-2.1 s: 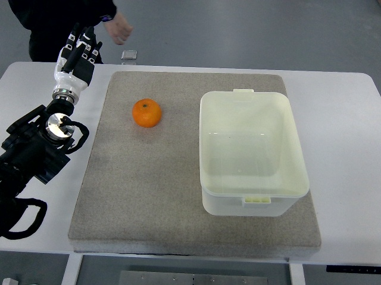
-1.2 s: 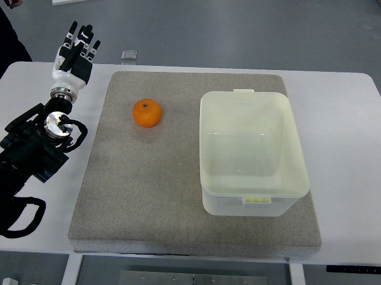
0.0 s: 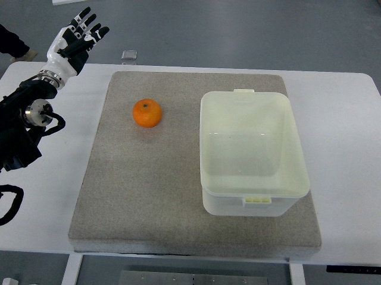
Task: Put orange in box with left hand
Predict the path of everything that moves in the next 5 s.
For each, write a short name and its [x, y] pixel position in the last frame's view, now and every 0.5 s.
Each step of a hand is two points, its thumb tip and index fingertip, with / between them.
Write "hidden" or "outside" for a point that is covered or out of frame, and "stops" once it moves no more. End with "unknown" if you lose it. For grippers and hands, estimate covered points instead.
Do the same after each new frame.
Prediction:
orange: [147, 113] [147, 113] [147, 113] [147, 113] [147, 113] [147, 113] [147, 113] [146, 114] [146, 114] [141, 117] [139, 106]
left robot hand: [107, 28]/[89, 8] [122, 56]/[121, 27] [136, 84]/[154, 46] [132, 100]/[160, 68] [123, 114]/[160, 90] [133, 126]/[172, 104] [129, 132]/[167, 110] [130, 132]/[167, 110] [132, 131]/[166, 112] [132, 133]/[158, 119] [131, 122]/[155, 108]

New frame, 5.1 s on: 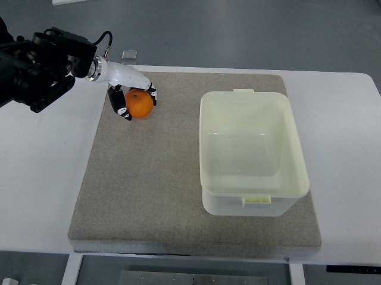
orange: [138, 103] [140, 87] [146, 83] [171, 85] [199, 87] [227, 89] [237, 115] [237, 123] [236, 128] [229, 134] [214, 144]
left robot hand: [130, 119]/[155, 105] [133, 105]/[157, 88] [140, 101]/[164, 84] [163, 104]/[189, 86] [189, 108]/[221, 88] [215, 113]/[253, 91] [222, 137]/[264, 120] [223, 145]/[265, 127] [221, 149]/[268, 129] [216, 149]/[278, 117] [205, 112]/[258, 72]

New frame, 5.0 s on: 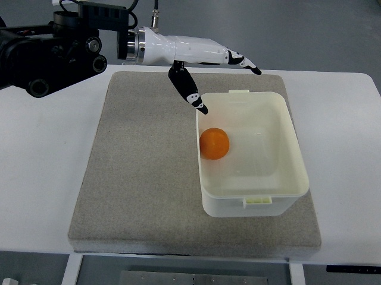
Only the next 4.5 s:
left robot hand: [207, 113]/[260, 74] [191, 96]/[228, 53] [175, 79]/[196, 32] [160, 62]/[164, 11] [150, 40]/[132, 4] [137, 19]/[104, 0] [125, 18]/[96, 7] [110, 16]/[89, 12] [92, 4]/[78, 5] [97, 4]/[83, 6]

